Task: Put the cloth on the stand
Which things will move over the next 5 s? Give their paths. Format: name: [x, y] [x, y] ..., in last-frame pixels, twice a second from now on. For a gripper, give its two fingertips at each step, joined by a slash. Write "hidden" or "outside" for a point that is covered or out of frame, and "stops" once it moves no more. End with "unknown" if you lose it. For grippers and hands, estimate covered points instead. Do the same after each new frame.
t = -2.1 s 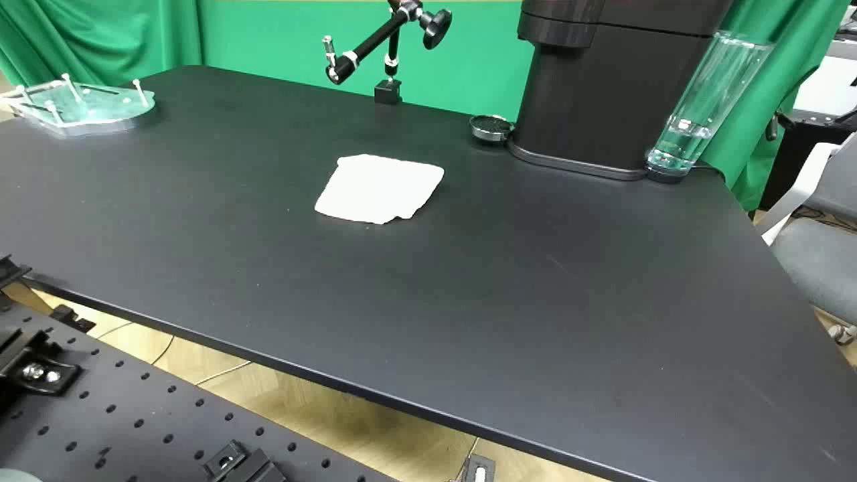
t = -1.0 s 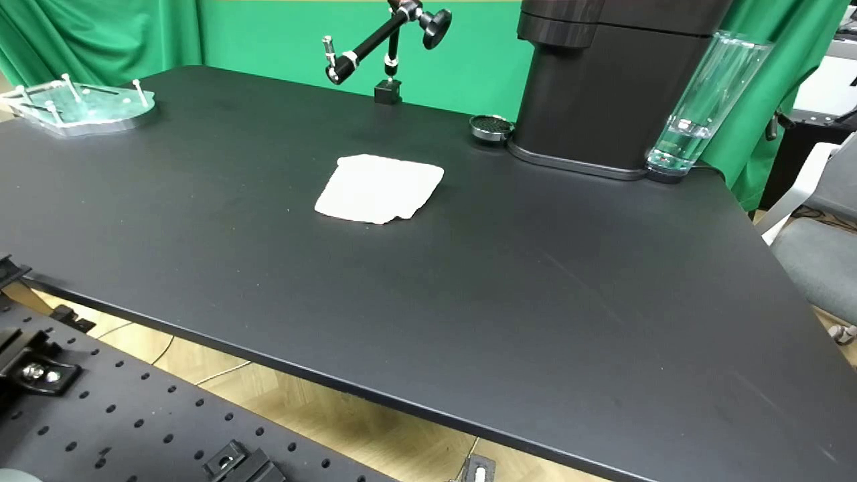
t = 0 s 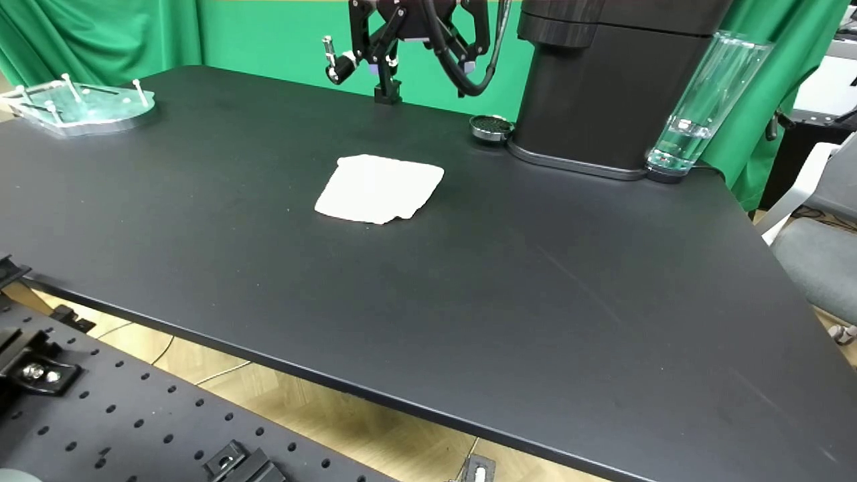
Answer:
white cloth: [379, 187] [379, 187] [379, 187] [379, 187] [379, 187] [379, 187] [380, 179] [379, 130] [378, 91] [379, 79] [376, 82]
gripper: [461, 94]/[392, 96] [445, 117]/[378, 123] [426, 146]/[366, 160] [422, 175]/[365, 190] [417, 195]/[368, 207] [400, 206]/[380, 210] [398, 167]/[397, 167] [403, 79]/[402, 79] [361, 18]/[360, 18] [333, 18]/[331, 19] [319, 63]/[318, 64]

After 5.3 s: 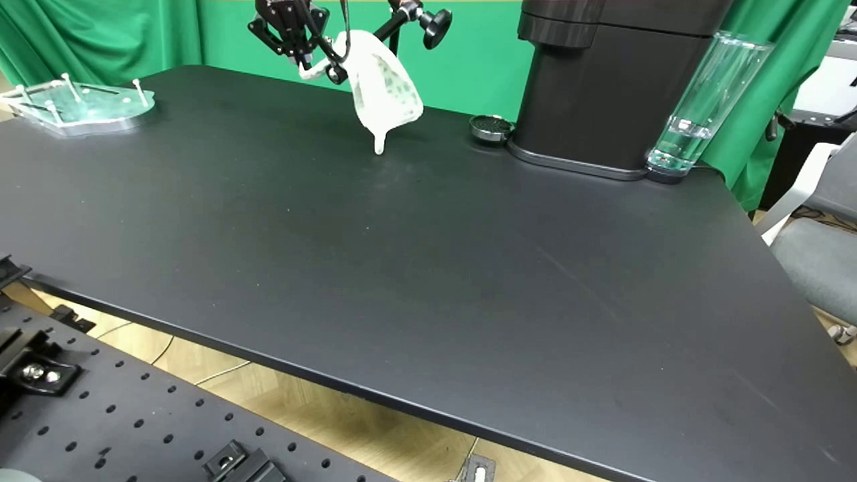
white cloth: [375, 83] [371, 83] [375, 103] [372, 143] stops
gripper: [309, 79]/[308, 79] [311, 81]/[294, 84] [322, 66]/[281, 75] [321, 36]/[273, 53] [328, 24]/[278, 42] outside [413, 49]/[346, 57] [430, 139]/[369, 137] [411, 143]/[355, 142] [392, 144]/[357, 145] [375, 151]/[369, 151]

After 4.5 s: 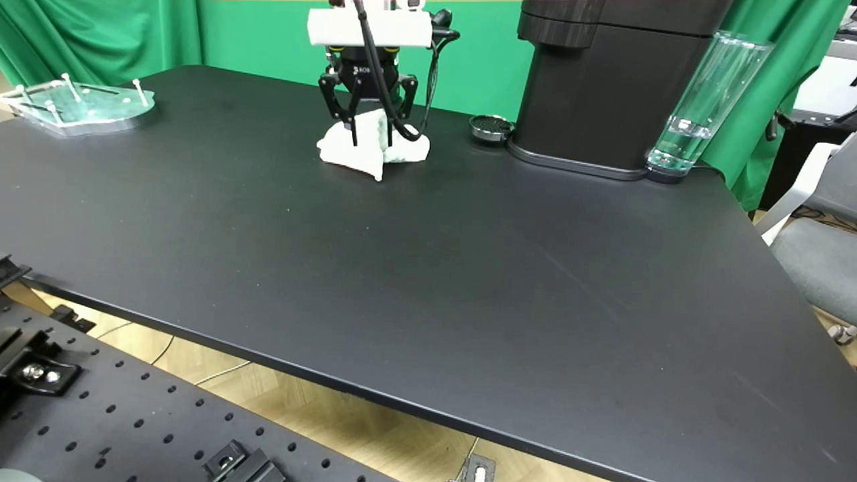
white cloth: [372, 143] [372, 144] [373, 135] [381, 104] [367, 54] [360, 52] [358, 68] [361, 78] stops
gripper: [390, 145]/[358, 146] [374, 151]/[371, 151] [379, 130]/[378, 130] [381, 34]/[380, 34] outside outside [342, 13]/[342, 13] [342, 53]/[341, 53] [337, 56]/[337, 56] [323, 64]/[322, 64] [309, 69]/[308, 69]

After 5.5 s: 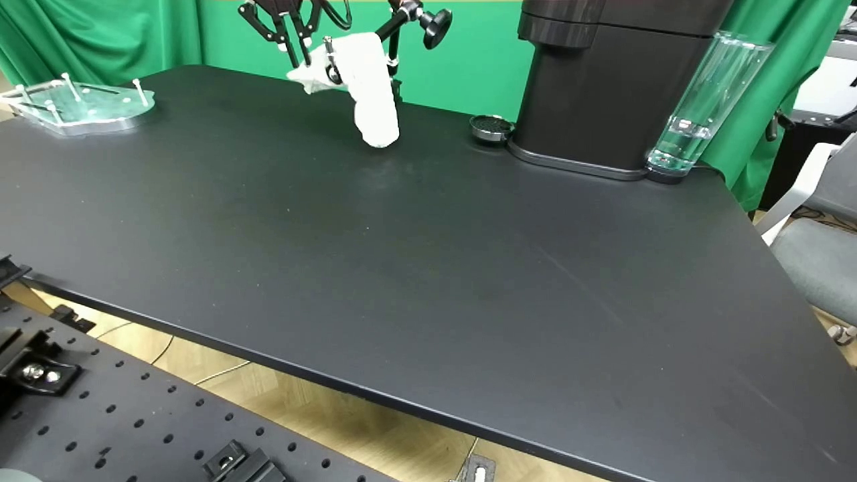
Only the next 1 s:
gripper: [309, 67]/[298, 69] [322, 46]/[286, 55] outside/[276, 12]

